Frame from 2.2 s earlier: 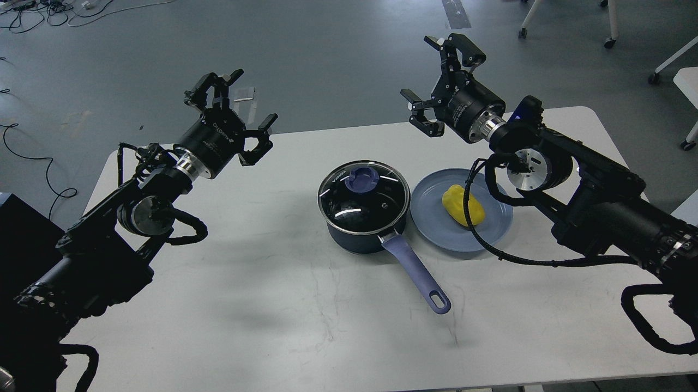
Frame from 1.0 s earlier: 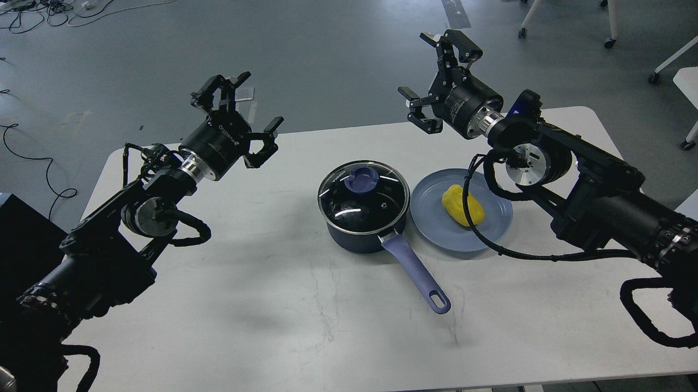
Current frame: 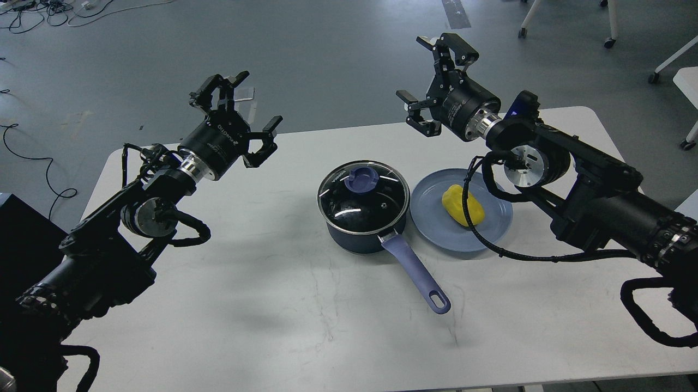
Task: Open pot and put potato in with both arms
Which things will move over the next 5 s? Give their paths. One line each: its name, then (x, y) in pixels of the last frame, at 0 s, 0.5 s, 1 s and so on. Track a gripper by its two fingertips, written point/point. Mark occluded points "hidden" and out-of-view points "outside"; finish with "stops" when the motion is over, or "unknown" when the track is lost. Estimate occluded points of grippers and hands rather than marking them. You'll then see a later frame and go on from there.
robot's left gripper: (246, 73)/(278, 113) (261, 22)/(273, 62) (367, 75)/(338, 74) (388, 114)/(356, 95) (413, 168)/(385, 135) (405, 182)/(377, 150) (391, 192)/(363, 162) (386, 198)/(358, 169) (385, 195)/(359, 170) (381, 184)/(368, 172) (384, 188)/(371, 174)
robot's right gripper: (417, 38)/(397, 88) (445, 24)/(420, 74) (474, 17)/(445, 67) (499, 27)/(471, 77) (541, 24)/(507, 72) (569, 25)/(533, 72) (570, 25)/(534, 72) (572, 29)/(536, 76) (573, 33)/(537, 79) stops

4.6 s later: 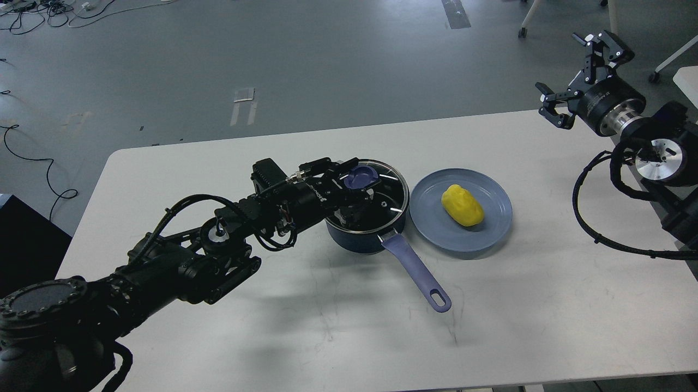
glass lid with blue knob: (363, 196) (365, 186) (367, 177) (363, 161) (309, 167) (259, 188) (244, 225) (244, 240) (245, 246) (246, 249) (243, 252)
robot's left gripper: (381, 187)/(368, 174) (384, 187)/(371, 173) (392, 176)/(381, 163) (382, 151)/(371, 136) (321, 129)/(308, 114) (275, 179)/(263, 167) (248, 203)/(234, 195) (259, 223)/(246, 216) (261, 231)/(239, 219) (259, 238)/(236, 226) (262, 237)/(231, 221)

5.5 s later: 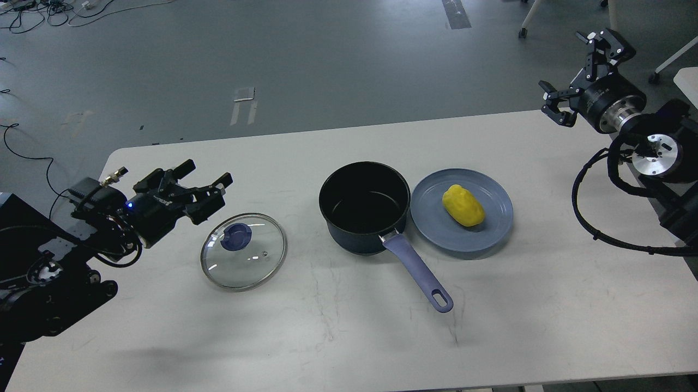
yellow potato: (462, 205) (462, 205) (462, 205) (462, 205) (462, 205) (460, 205) (452, 181) (425, 124) (367, 133) (360, 160) (361, 181)
robot's left gripper: (238, 187)/(206, 174) outside/(176, 27) outside/(290, 43) (264, 31)/(289, 80) (258, 35)/(283, 82) (248, 44)/(274, 90) (251, 47)/(274, 94) (250, 45)/(273, 92) stops
robot's right gripper: (578, 31)/(542, 77) (550, 29)/(518, 77) (479, 53)/(486, 93) (463, 165)/(494, 160) (450, 195)/(479, 186) (450, 207)/(459, 203) (439, 199)/(446, 196) (421, 121)/(421, 121) (355, 134)/(355, 134) (352, 168)/(352, 168) (351, 185)/(370, 159)

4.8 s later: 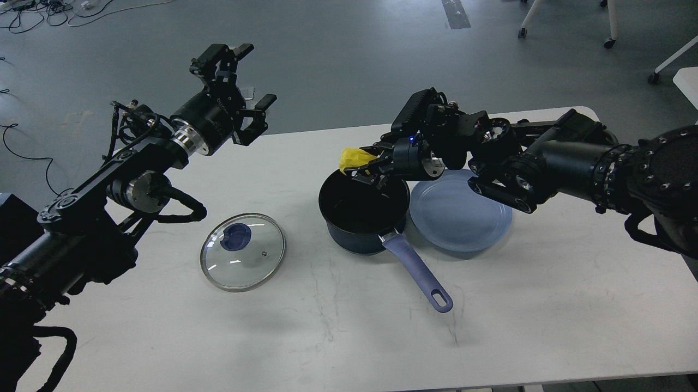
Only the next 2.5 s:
yellow potato: (359, 163) (363, 198) (377, 208) stops
robot's left gripper: (249, 44)/(273, 91) (244, 42)/(268, 88) (243, 38)/(268, 85) (241, 62)/(272, 104) (228, 63)/(263, 104) (220, 57)/(257, 99)
robot's right gripper: (354, 168)/(354, 168) (342, 185)/(366, 154) (324, 105)/(357, 96) outside/(406, 28) (420, 3)/(403, 57) (417, 49)/(398, 98)

